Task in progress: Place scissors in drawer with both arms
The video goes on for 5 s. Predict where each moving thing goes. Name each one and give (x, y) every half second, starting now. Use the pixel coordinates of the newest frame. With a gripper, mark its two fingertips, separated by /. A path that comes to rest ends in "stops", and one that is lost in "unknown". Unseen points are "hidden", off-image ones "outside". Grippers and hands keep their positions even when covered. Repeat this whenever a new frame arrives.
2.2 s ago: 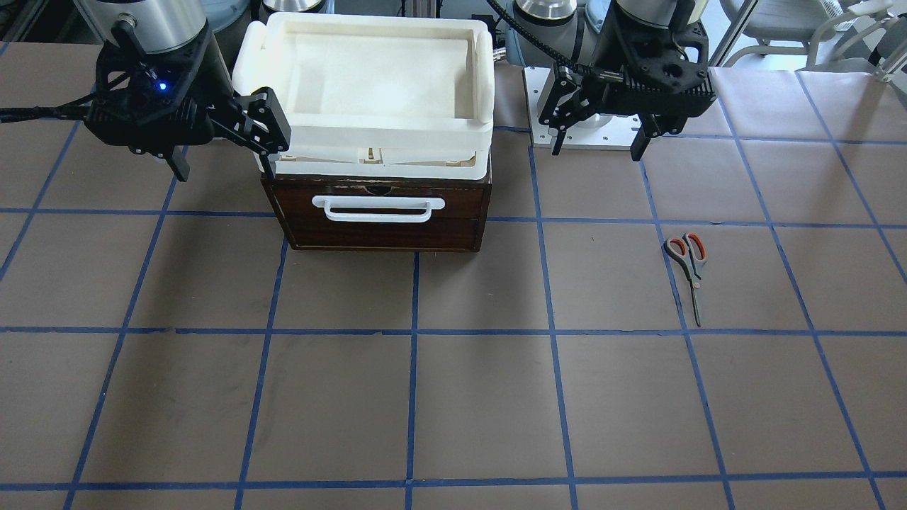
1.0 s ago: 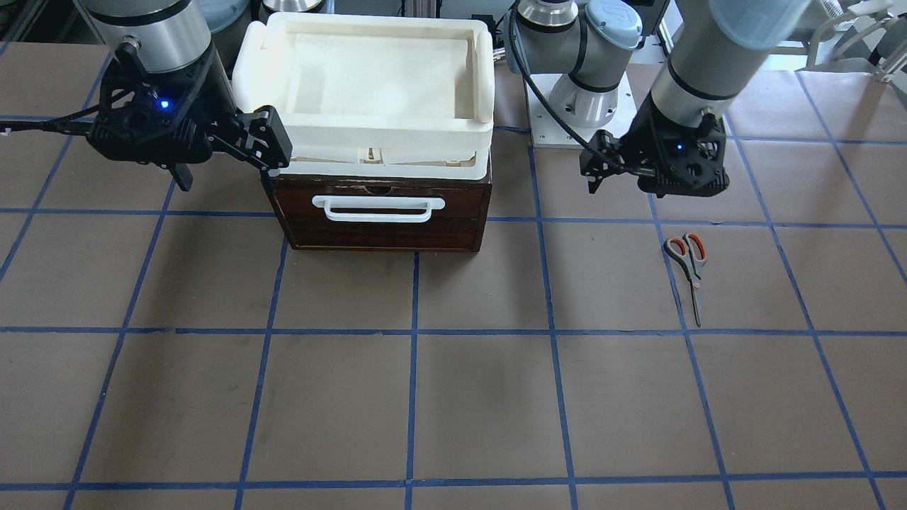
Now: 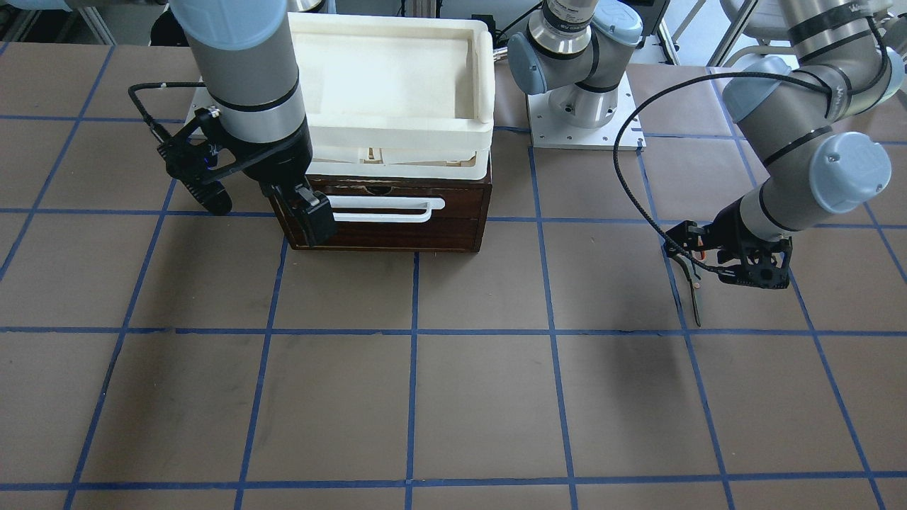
orange-handled scissors: (689, 269) (689, 269) (689, 269) (689, 269) (689, 269) (689, 269) (694, 270) (701, 270) (698, 244) (692, 208) (685, 173)
robot's left gripper: (716, 257)/(668, 251) (714, 272)/(672, 270) (707, 279)/(667, 278) (710, 276)/(673, 275) (707, 271)/(684, 271) (703, 272)/(681, 272) (699, 273)/(682, 272) (706, 274)/(690, 274) (719, 272)/(702, 271) (721, 211)/(702, 211) (709, 157)/(687, 157)
robot's right gripper: (313, 240)/(273, 193) (344, 261)/(320, 208) (376, 273)/(360, 219) (389, 279)/(379, 225) (389, 274)/(380, 221) (385, 265)/(378, 211) (382, 259)/(375, 206) (381, 259)/(375, 206) (382, 261)/(375, 209) (381, 260)/(374, 209) (386, 273)/(375, 221)

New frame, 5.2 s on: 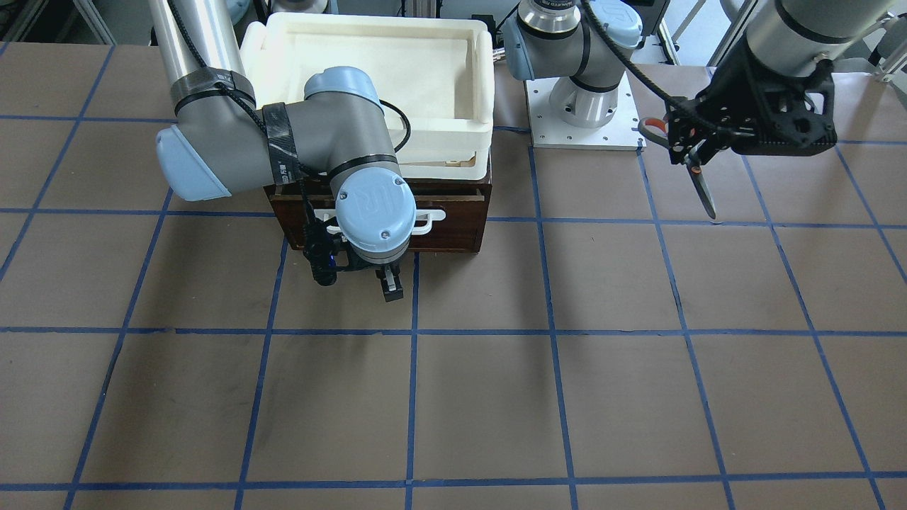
orange-handled scissors: (683, 162) (667, 171) (650, 181) (640, 185) (637, 184) stops
wooden drawer with white handle: (380, 201) (380, 207) (380, 214) (379, 219) (378, 224) (378, 230) (378, 236) (377, 240) (374, 247) (371, 254) (371, 254)
robot's left gripper: (692, 164)/(669, 164) (665, 188)/(640, 187) (659, 190)/(633, 188) (655, 188)/(631, 187) (651, 190)/(627, 188) stops
robot's right gripper: (387, 278)/(375, 227) (390, 289)/(375, 238) (391, 305)/(376, 254) (393, 319)/(378, 267) (393, 328)/(377, 275) (391, 342)/(374, 289) (391, 355)/(374, 301) (387, 364)/(368, 309) (381, 371)/(361, 317) (374, 378)/(353, 323) (375, 380)/(355, 324)

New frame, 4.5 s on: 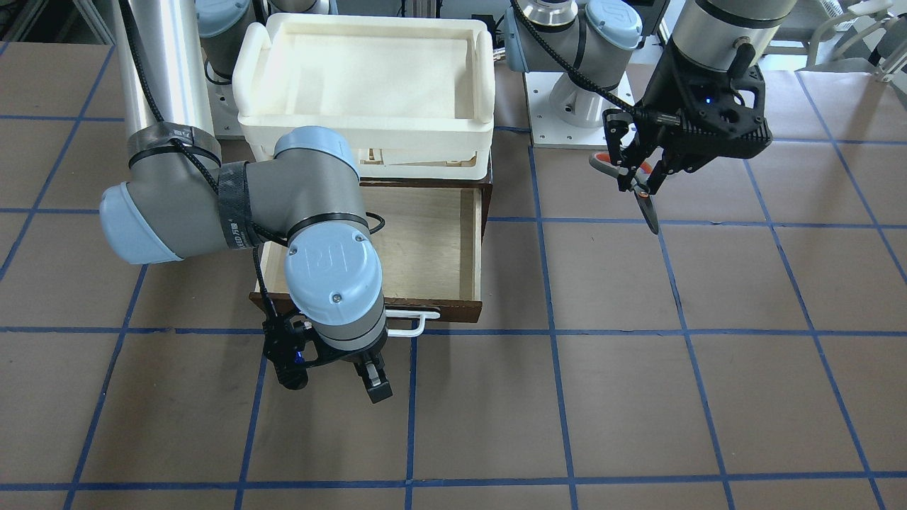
orange-handled scissors: (632, 183) (633, 183) (633, 182) (632, 179) (631, 176) (624, 180) (611, 192) (584, 204) (523, 216) (463, 220) (405, 218)
robot's left gripper: (647, 190)/(622, 188) (648, 190)/(624, 188) (648, 190)/(623, 188) (647, 190)/(623, 184) (646, 186)/(625, 174) (639, 186)/(624, 169) (614, 196)/(606, 177) (585, 211)/(580, 192) (513, 227)/(511, 207) (430, 239)/(430, 220) (398, 229)/(399, 211)
robot's right gripper: (374, 378)/(353, 322) (375, 380)/(355, 324) (375, 372)/(353, 316) (356, 350)/(312, 303) (315, 304)/(246, 281) (284, 242)/(206, 236) (272, 211)/(192, 206) (284, 202)/(205, 199) (283, 204)/(205, 201) (283, 204)/(206, 201) (276, 206)/(200, 203)

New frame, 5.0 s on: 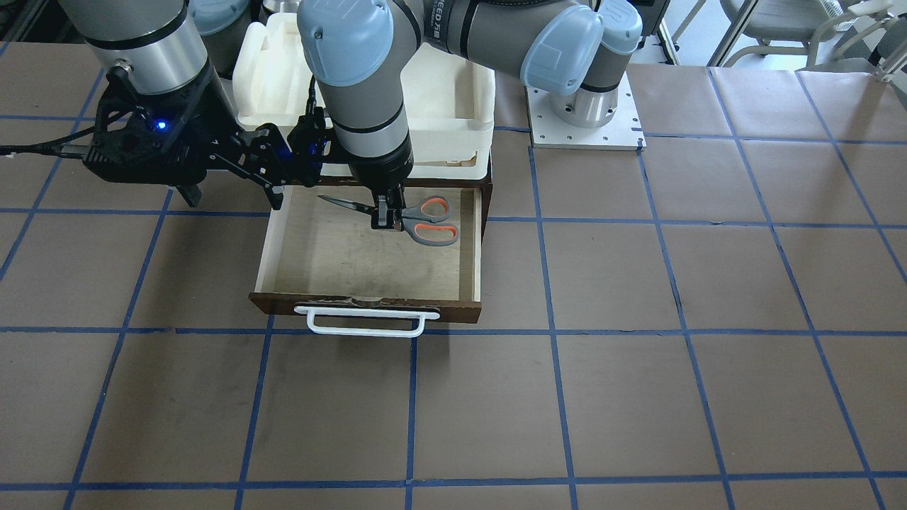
orange-handled scissors: (402, 218) (398, 220) (394, 223) (390, 225) (390, 231) (390, 238) stops
robot's left gripper: (397, 228)/(398, 210) (388, 227)/(389, 209) (384, 233)/(385, 215) (385, 234)/(386, 217) (382, 235)/(383, 216) (379, 241)/(381, 207) (375, 243)/(363, 211) (418, 239)/(374, 214) (473, 213)/(404, 198) (544, 173)/(471, 163) (651, 150)/(574, 146)
robot's right gripper: (275, 206)/(199, 203) (232, 212)/(154, 210) (228, 209)/(151, 207) (229, 208)/(151, 206) (229, 208)/(151, 206) (230, 208)/(153, 206) (232, 207)/(155, 205) (227, 205)/(148, 198) (243, 196)/(165, 187) (250, 190)/(172, 181) (257, 181)/(179, 176)

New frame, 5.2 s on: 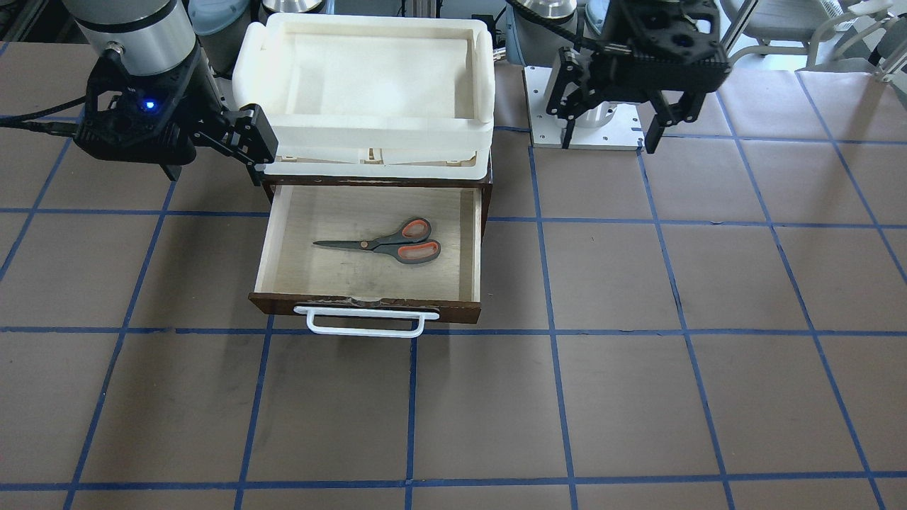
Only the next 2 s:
robot's left gripper: (671, 148)/(594, 144) (682, 159)/(608, 155) (677, 162)/(605, 159) (674, 153)/(603, 151) (673, 150)/(602, 147)

